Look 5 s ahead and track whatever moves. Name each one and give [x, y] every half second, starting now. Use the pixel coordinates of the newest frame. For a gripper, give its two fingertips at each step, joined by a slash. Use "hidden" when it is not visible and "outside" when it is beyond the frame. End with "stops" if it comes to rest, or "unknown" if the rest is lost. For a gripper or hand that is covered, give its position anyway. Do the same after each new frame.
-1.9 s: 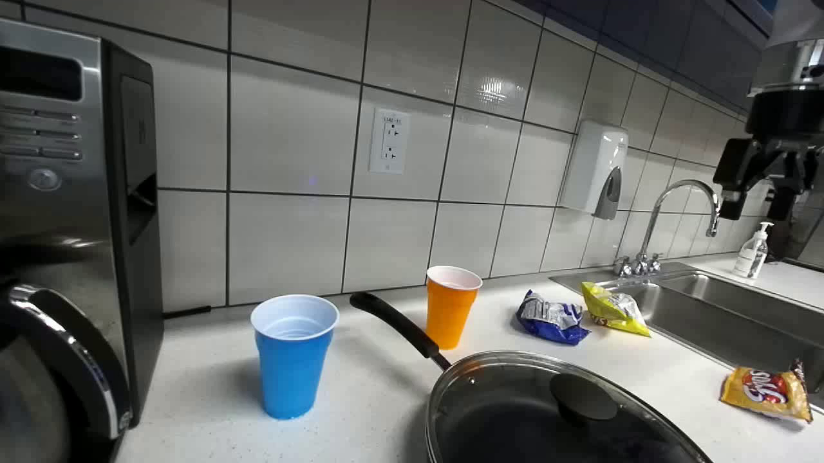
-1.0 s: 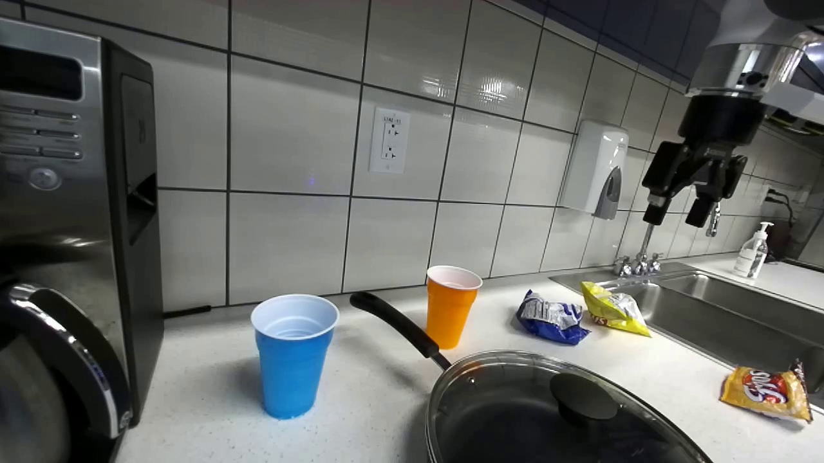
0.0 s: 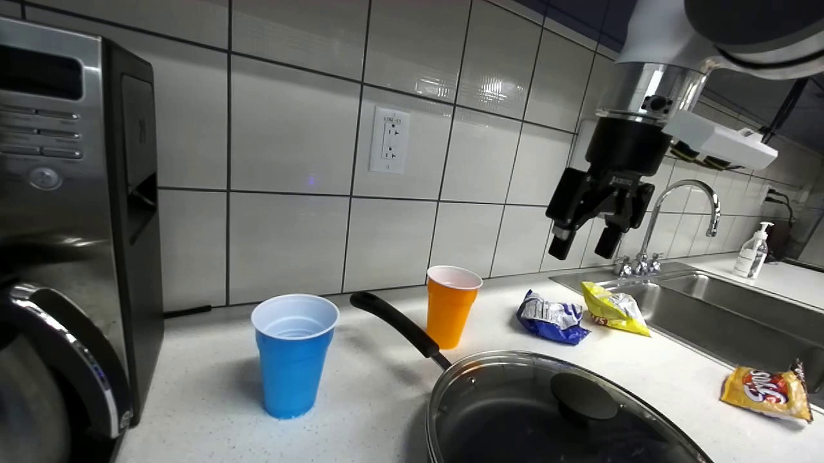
gripper: [601, 256]/[559, 257] [567, 265]/[515, 268] [552, 288]/[493, 291] [551, 292]/[492, 295] [549, 300]/[488, 307] [568, 335]/[501, 352] [590, 361]/[521, 379] [590, 371]/[521, 386] [598, 385]/[529, 401] [596, 395]/[527, 409] [597, 399]/[527, 412]

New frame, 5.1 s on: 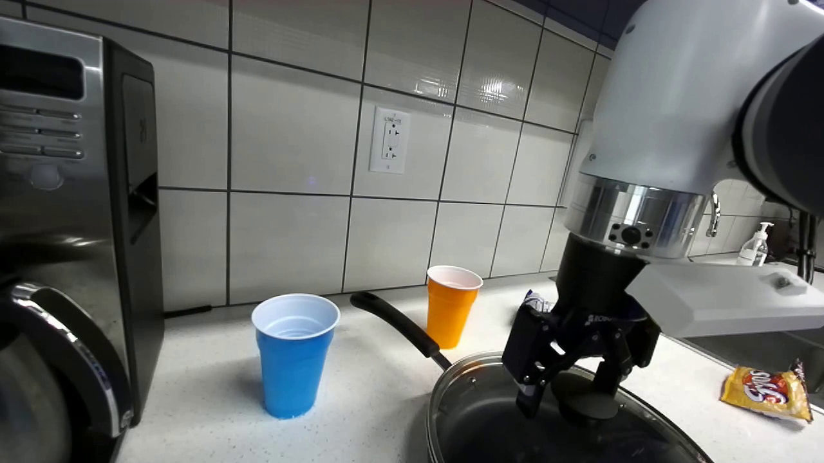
glass lid with black knob: [570, 427] [572, 426] [579, 422] [620, 406] [669, 395] [725, 392] [746, 376] [760, 374] [760, 384] [745, 393] [729, 402]
gripper: [597, 398]/[527, 411] [590, 408]/[543, 416] [596, 394]/[549, 404] [620, 351]/[572, 359] [665, 339]/[619, 344] [741, 348]/[696, 350] [772, 330]/[726, 328] [799, 334]/[750, 329] [794, 354]/[747, 350] [779, 373]/[735, 372] [754, 377]/[714, 376]

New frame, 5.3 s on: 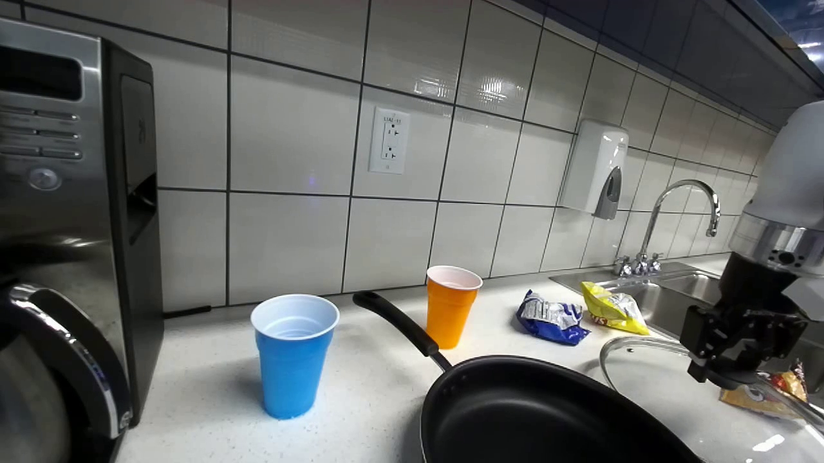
glass lid with black knob: [721, 406] [691, 408] [686, 409] [683, 411] stops
gripper: [736, 378]/[698, 378] [700, 378]/[666, 380] [692, 386]/[658, 387] [684, 354]/[636, 354] [682, 314]/[635, 311] [695, 303]/[646, 299] [695, 303]/[647, 299] [679, 310]/[624, 297] [639, 309]/[584, 289] [615, 312]/[567, 289] [594, 311]/[552, 286]

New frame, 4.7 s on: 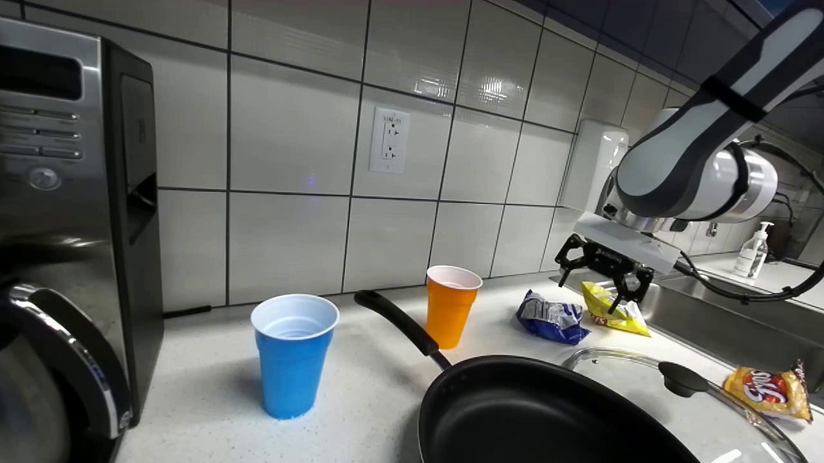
blue snack bag: [551, 319] [551, 319] [551, 319] [551, 319] [555, 323] [559, 326] [563, 321] [565, 311] [567, 309] [569, 312] [571, 314]
gripper: [609, 311]/[564, 287] [589, 314]/[548, 288] [588, 324]/[546, 298] [586, 326]/[553, 306] [575, 321]/[566, 316] [572, 320]/[572, 319] [576, 313]/[576, 313] [577, 300]/[576, 300] stops

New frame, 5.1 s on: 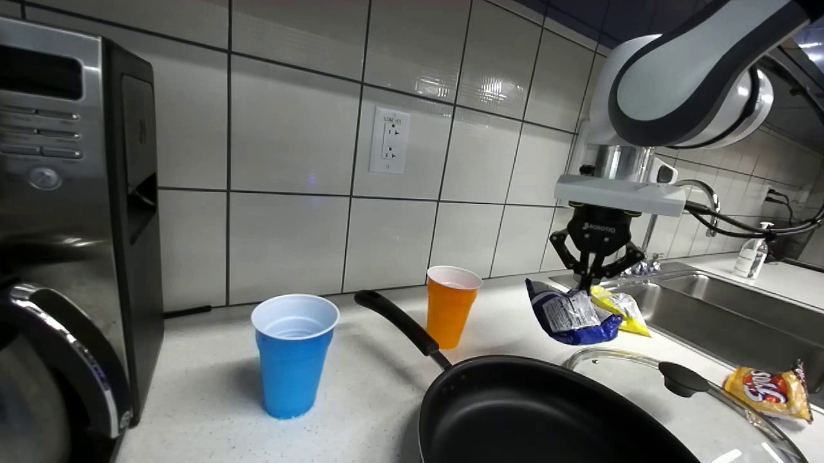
blue snack bag: [572, 315] [562, 324] [548, 349] [532, 392] [519, 436] [503, 452] [492, 459] [490, 457] stops
gripper: [583, 298]/[582, 298] [577, 300]/[577, 300] [558, 321]/[557, 321] [542, 359]/[541, 359] [533, 410]/[532, 410] [515, 426]/[515, 425] [503, 441]/[502, 441] [515, 430]/[477, 425] [549, 373]/[474, 361] [577, 337]/[507, 322] [618, 325]/[552, 309]

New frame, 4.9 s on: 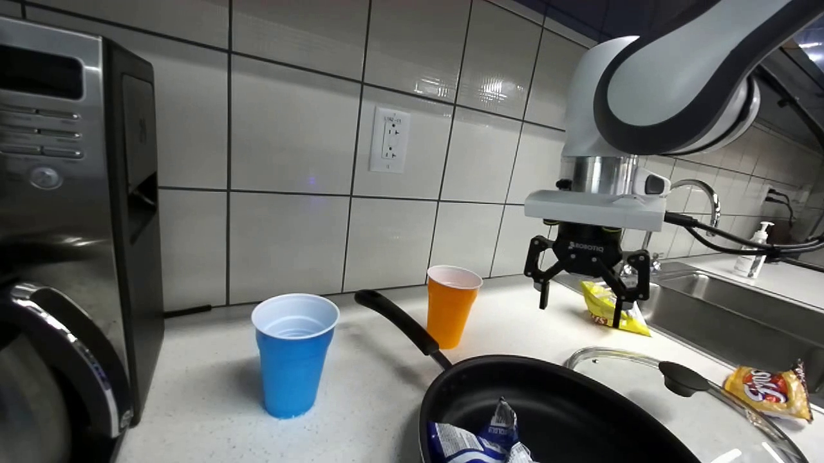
gripper: [613, 325]/[546, 309] [653, 322]/[588, 305] [690, 316]/[625, 302] [686, 310]/[626, 302] [665, 309]/[612, 307] [661, 313]/[612, 317] [646, 311]/[600, 316] [641, 312]/[597, 317] [629, 317]/[607, 320] [619, 319]/[618, 319] [620, 308]/[620, 308]

